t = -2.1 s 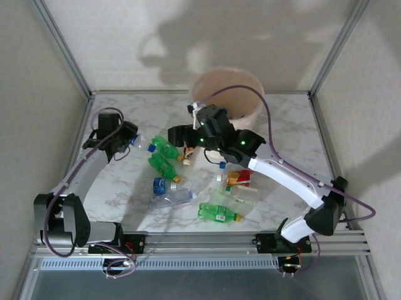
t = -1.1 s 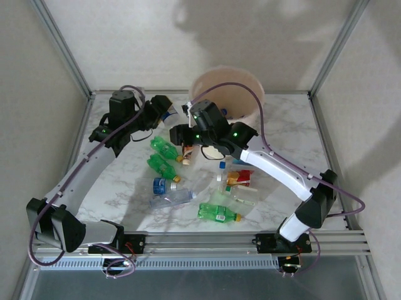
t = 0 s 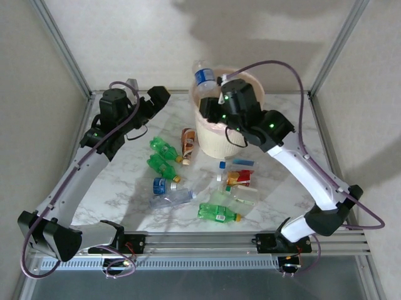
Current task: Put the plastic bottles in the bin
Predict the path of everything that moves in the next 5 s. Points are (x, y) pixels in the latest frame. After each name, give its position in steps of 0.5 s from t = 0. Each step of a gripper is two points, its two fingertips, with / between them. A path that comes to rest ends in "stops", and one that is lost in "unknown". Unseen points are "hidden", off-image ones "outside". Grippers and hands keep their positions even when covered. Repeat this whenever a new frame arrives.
clear bottle with blue label and blue cap: (206, 84) (220, 87) (229, 93) (222, 109) stops
green bottle with yellow cap: (165, 149) (165, 149) (165, 149) (165, 149) (165, 149) (165, 149) (165, 150) (167, 152) (167, 151) (168, 147) (167, 137)
robot's left gripper: (155, 106)/(168, 92) (154, 118)/(168, 105) (158, 127)/(173, 115) (167, 134)/(180, 125) (170, 138)/(184, 131) (149, 138)/(163, 128) (144, 150)/(158, 138) (149, 150)/(162, 139) (153, 149)/(164, 140) (154, 146)/(163, 138) (150, 130)/(158, 121)
robot's right gripper: (203, 104)/(211, 104) (228, 99)/(235, 100) (224, 99)/(243, 102) (228, 99)/(244, 102) (223, 112)/(238, 115) (221, 113)/(236, 115) (218, 113)/(233, 116) (216, 114)/(231, 116) (215, 115)/(230, 117) (215, 114)/(230, 117) (207, 119)/(220, 120)

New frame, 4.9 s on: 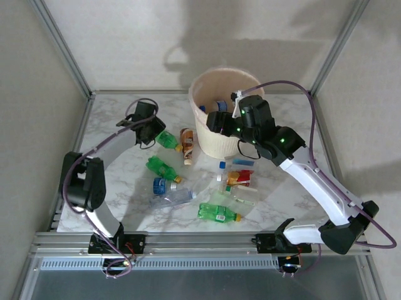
green bottle with yellow cap: (166, 139) (172, 127) (177, 116) (181, 109) (188, 102) (198, 92) hidden hidden hidden hidden hidden
robot's left gripper: (151, 136)/(160, 127) (153, 114)/(160, 103) (170, 103)/(176, 94) (176, 101)/(181, 93) (173, 102)/(183, 89) (155, 91)/(166, 79) (153, 102)/(166, 89) (153, 107)/(166, 95) (147, 138)/(161, 126) (166, 147)/(183, 140) (173, 143)/(189, 136)
robot's right gripper: (209, 118)/(223, 120) (189, 122)/(202, 121) (175, 124)/(194, 125) (173, 120)/(187, 120) (175, 119)/(187, 119) (208, 85)/(221, 87) (209, 94)/(225, 95) (211, 88)/(229, 90) (194, 118)/(211, 116) (195, 127)/(211, 126) (192, 128)/(208, 128)

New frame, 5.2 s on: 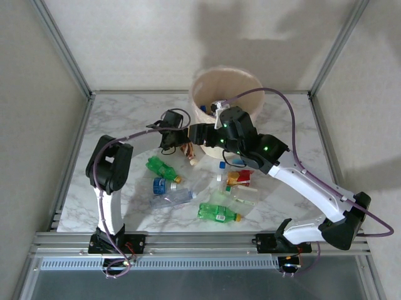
brown coffee bottle: (186, 148) (182, 150) (175, 131) (176, 118) (180, 111) (183, 106) (213, 81) (234, 74) (237, 98) (239, 116) (239, 116)
robot's left gripper: (173, 144)/(189, 138) (172, 144)/(183, 139) (166, 132)/(176, 126) (168, 108)/(177, 101) (176, 99)/(183, 92) (176, 99)/(185, 87) (160, 91)/(173, 80) (155, 103)/(169, 91) (155, 107)/(169, 95) (153, 112)/(167, 101) (146, 119)/(160, 107)
robot's right gripper: (191, 130)/(206, 129) (188, 131)/(203, 129) (188, 129)/(203, 128) (177, 128)/(196, 127) (179, 127)/(195, 126) (182, 125)/(190, 124) (209, 102)/(217, 103) (228, 93)/(237, 95) (232, 96)/(251, 98) (238, 109)/(258, 111) (202, 200)/(222, 188)

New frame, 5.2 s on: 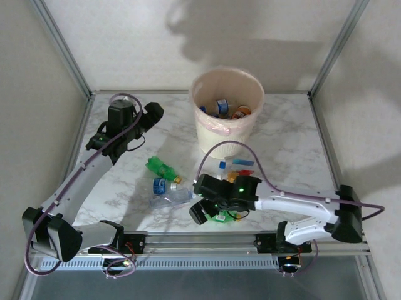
green bottle with barcode label: (218, 213) (218, 214) (218, 217) (216, 213) (199, 155) (233, 77) (229, 90) (225, 102) (221, 111) stops
robot's left gripper: (146, 121)/(159, 109) (147, 126)/(160, 114) (147, 127)/(159, 115) (147, 127)/(159, 114) (147, 128)/(158, 115) (146, 129)/(158, 116) (146, 132)/(157, 120) (146, 132)/(157, 120) (143, 138)/(154, 126) (141, 158)/(154, 146) (146, 169)/(159, 158)
robot's right gripper: (196, 214)/(216, 199) (199, 219)/(217, 203) (204, 218)/(218, 205) (207, 209)/(216, 200) (188, 149)/(202, 143) (228, 66)/(243, 69) (226, 70)/(239, 73) (219, 73)/(239, 77) (211, 81)/(231, 83) (182, 129)/(201, 125) (185, 133)/(204, 129)

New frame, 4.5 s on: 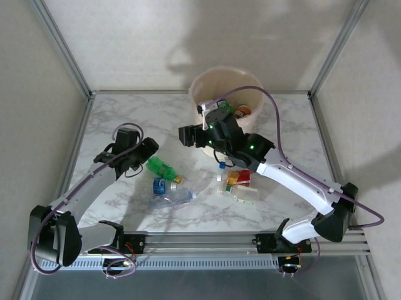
green bottle with yellow cap: (163, 169) (163, 169) (164, 170) (166, 160) (167, 134) (173, 121) (180, 120) (182, 121) (188, 114) (213, 81) (214, 101)
robot's left gripper: (142, 158)/(154, 146) (146, 169)/(159, 158) (151, 170)/(163, 160) (156, 160)/(165, 152) (155, 130)/(164, 121) (166, 114)/(174, 106) (176, 110)/(183, 103) (178, 110)/(185, 103) (171, 109)/(183, 98) (154, 111)/(168, 98) (147, 150)/(162, 138)
robot's right gripper: (182, 130)/(201, 126) (185, 133)/(204, 129) (185, 133)/(204, 130) (187, 133)/(205, 131) (188, 132)/(207, 130) (179, 131)/(198, 130) (172, 131)/(190, 130) (174, 128)/(186, 128) (176, 125)/(187, 126) (207, 82)/(219, 84) (206, 92)/(223, 94)

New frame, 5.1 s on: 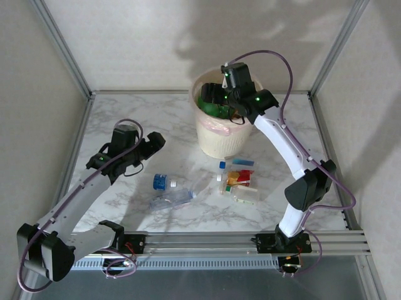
clear bottle with blue label and white cap: (156, 182) (156, 182) (156, 182) (156, 182) (156, 181) (157, 180) (163, 177) (172, 173) (181, 168) stops
clear unlabelled bottle: (172, 200) (172, 200) (172, 200) (172, 200) (172, 200) (172, 200) (176, 215) (182, 242) (188, 269) stops
robot's left gripper: (145, 153)/(161, 140) (140, 167)/(155, 153) (131, 181)/(147, 164) (136, 188)/(150, 170) (140, 187)/(152, 171) (141, 185)/(152, 172) (143, 179)/(154, 166) (147, 163)/(157, 150) (144, 166)/(155, 151) (142, 169)/(153, 154) (141, 171)/(152, 156)
robot's right gripper: (206, 92)/(224, 94) (205, 90)/(225, 91) (190, 111)/(211, 110) (186, 114)/(207, 113) (186, 116)/(206, 115) (193, 123)/(212, 123) (198, 125)/(216, 126) (194, 131)/(212, 132) (177, 180)/(198, 172) (172, 172)/(192, 166) (178, 170)/(194, 166)

